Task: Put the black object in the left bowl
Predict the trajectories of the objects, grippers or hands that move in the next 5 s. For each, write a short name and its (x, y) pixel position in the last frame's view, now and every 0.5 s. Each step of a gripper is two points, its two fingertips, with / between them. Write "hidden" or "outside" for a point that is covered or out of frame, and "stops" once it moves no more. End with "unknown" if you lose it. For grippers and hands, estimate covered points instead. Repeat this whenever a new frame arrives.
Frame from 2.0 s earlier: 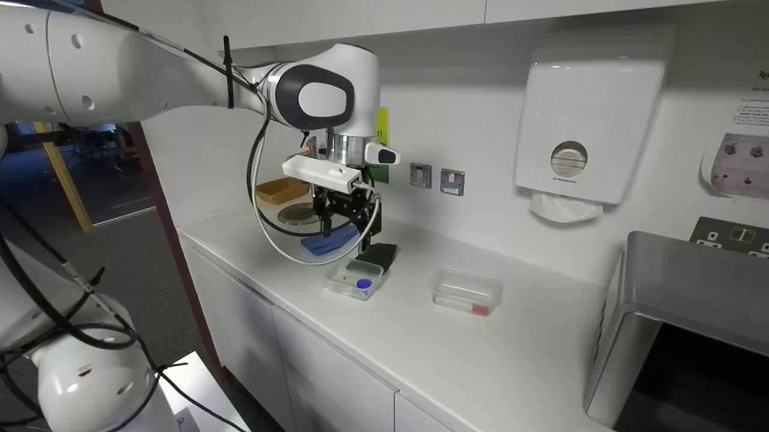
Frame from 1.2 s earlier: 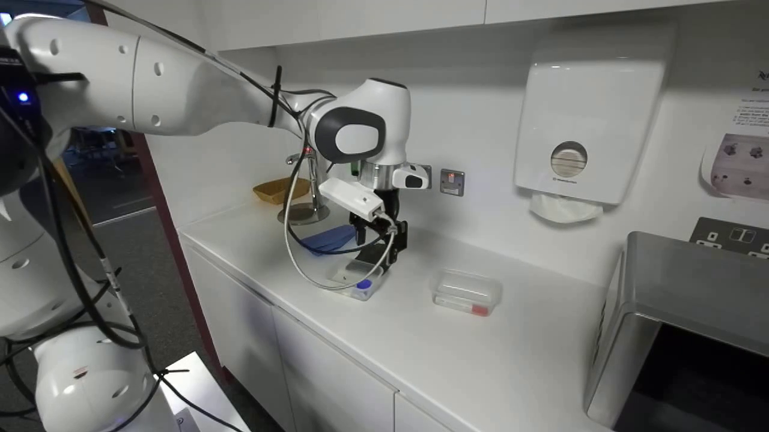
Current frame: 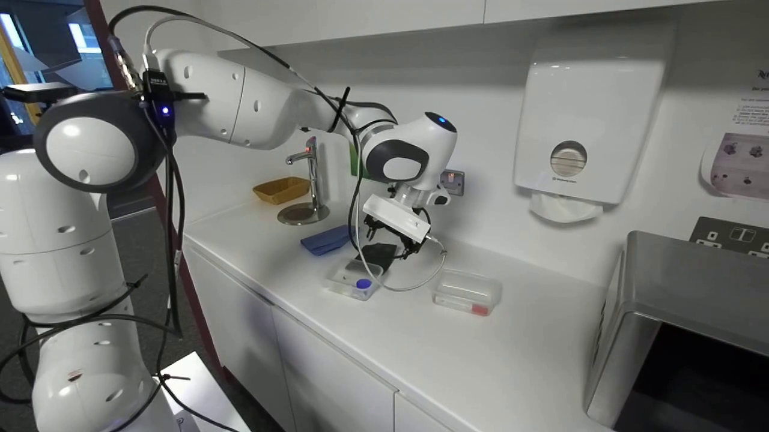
gripper: (401, 259)/(371, 242) (401, 259)/(371, 242) (403, 268)/(376, 249) (419, 268)/(393, 250) (420, 250)/(394, 235) (421, 250)/(395, 235) (424, 253)/(398, 238) (419, 252)/(394, 236) (413, 250)/(389, 235) (402, 249)/(380, 233) (401, 254)/(379, 238)

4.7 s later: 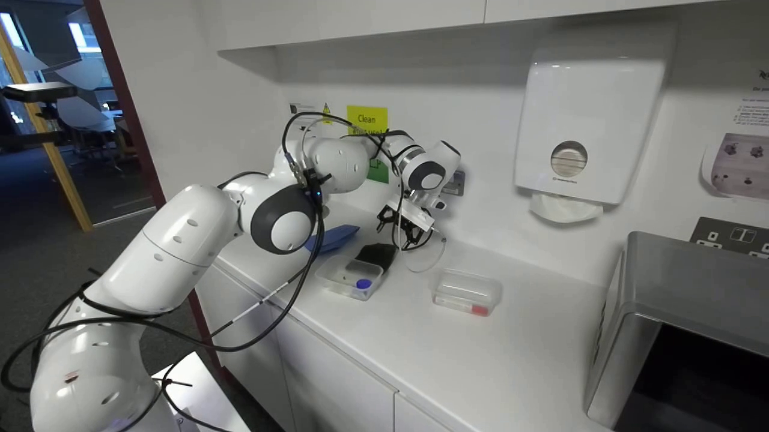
black cloth: (375, 257) (375, 257) (375, 257) (375, 257) (373, 256) (368, 253) (370, 253) (372, 249) (372, 241) (375, 235) (372, 232)
gripper: (401, 250)/(379, 234) (401, 255)/(379, 240) (402, 255)/(380, 240) (397, 254)/(376, 239) (392, 254)/(372, 240) (385, 253)/(377, 247) (386, 251)/(386, 250) (389, 244)/(389, 244) (385, 231)/(384, 231) (386, 220)/(386, 220) (386, 213)/(385, 213)

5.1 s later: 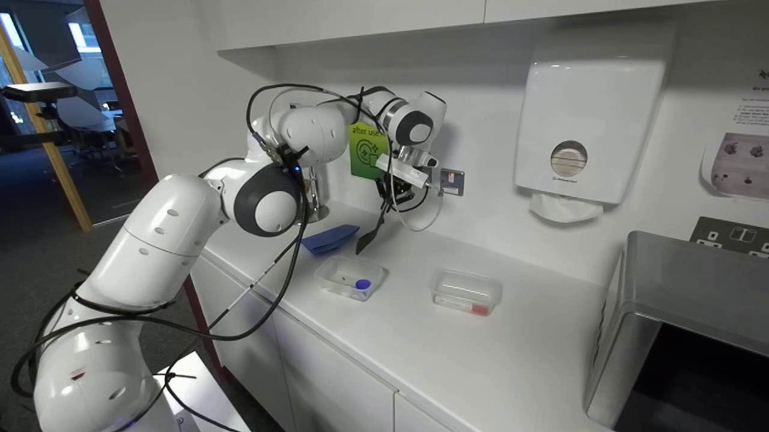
black cloth: (371, 232) (359, 238) (357, 240) (356, 241) (355, 243) (362, 246) (368, 250) (374, 253) (372, 257) (365, 263) (360, 265)
gripper: (384, 214)/(384, 213) (372, 218)/(371, 218) (368, 213)/(368, 213) (370, 216)/(369, 216) (370, 219)/(369, 219) (370, 226)/(370, 226) (375, 234)/(375, 234) (394, 238)/(394, 238) (390, 240)/(390, 240) (376, 239)/(375, 239) (372, 237)/(371, 237)

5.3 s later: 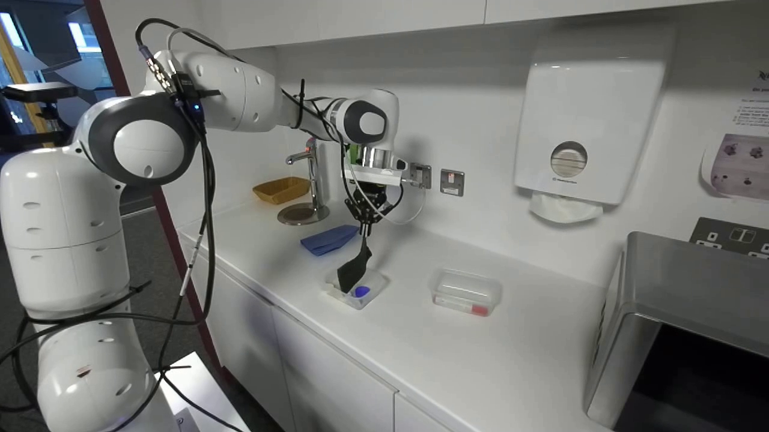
black cloth: (354, 268) (356, 268) (368, 253) (373, 246) (370, 246) (370, 249) (372, 252) (370, 253) (362, 253) (360, 260) (359, 265)
gripper: (366, 238)/(365, 238) (367, 237)/(366, 237) (378, 221)/(377, 221) (378, 217)/(378, 217) (371, 220)/(371, 220) (369, 220)/(369, 220) (371, 227)/(370, 227) (369, 226)/(369, 226) (360, 225)/(360, 225) (358, 234)/(358, 234) (360, 239)/(359, 239)

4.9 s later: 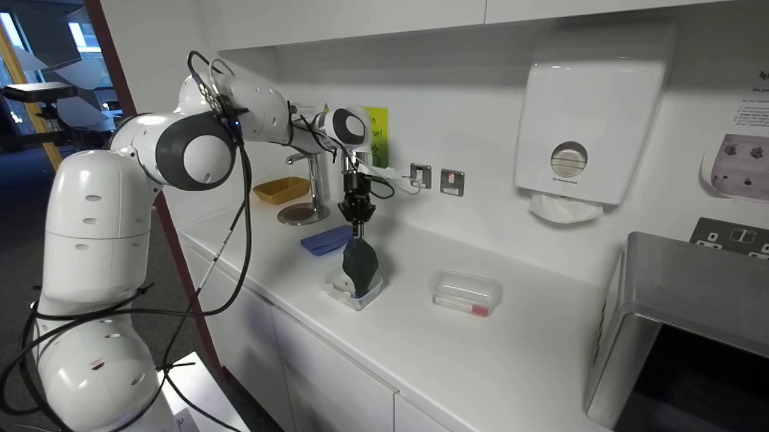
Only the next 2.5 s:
gripper: (359, 238)/(359, 238) (362, 244)/(361, 244) (367, 245)/(359, 245) (373, 240)/(352, 240) (365, 224)/(336, 221) (365, 217)/(336, 211)

